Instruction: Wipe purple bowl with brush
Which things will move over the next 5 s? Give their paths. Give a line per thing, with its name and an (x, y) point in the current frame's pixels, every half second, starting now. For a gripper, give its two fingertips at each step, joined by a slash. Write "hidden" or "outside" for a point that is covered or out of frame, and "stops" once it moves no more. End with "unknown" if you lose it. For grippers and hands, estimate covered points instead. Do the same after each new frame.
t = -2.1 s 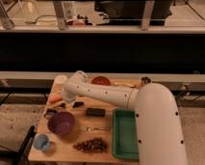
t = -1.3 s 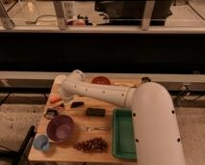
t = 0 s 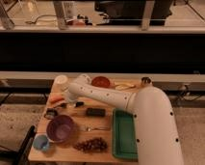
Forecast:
black-handled dish brush: (63, 108) (63, 108) (63, 107) (62, 107) (63, 107) (64, 107) (63, 107) (63, 104) (62, 101) (63, 96) (63, 95)
robot's right gripper: (68, 112)/(59, 96) (68, 111)/(61, 97) (65, 109)/(61, 99) (66, 110)/(62, 99) (66, 110)/(62, 99) (65, 107)/(63, 102) (64, 105)/(64, 104) (63, 101)/(63, 100) (62, 97)/(62, 96) (65, 92)/(65, 91) (65, 90)/(65, 89)

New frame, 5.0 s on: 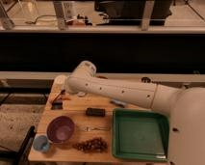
black-handled dish brush: (63, 95) (63, 94) (65, 97) (67, 99) (69, 101) (71, 103) (73, 105) (74, 105) (75, 106) (76, 106) (77, 107)
robot's right gripper: (65, 90)/(65, 89) (66, 90)/(66, 88) (65, 93)/(65, 91) (69, 95)/(69, 93) (72, 101)/(72, 97) (74, 97)/(74, 96) (78, 98)/(78, 97) (81, 99)/(81, 97) (79, 100)/(79, 98) (83, 100)/(83, 99) (82, 102)/(82, 100)

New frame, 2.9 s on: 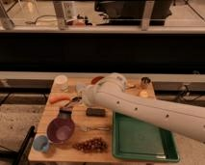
black-handled dish brush: (73, 105) (74, 105) (75, 106) (75, 106) (76, 107) (77, 107) (78, 108) (79, 108) (80, 109) (81, 109) (82, 110)
robot's right gripper: (79, 98)/(79, 97) (80, 99)/(80, 97) (78, 100)/(78, 98) (84, 100)/(84, 98) (81, 101)/(81, 100) (82, 101)/(82, 99) (84, 102)/(84, 101) (83, 102)/(84, 100) (86, 103)/(86, 101) (88, 102)/(88, 101) (89, 105)/(89, 103)

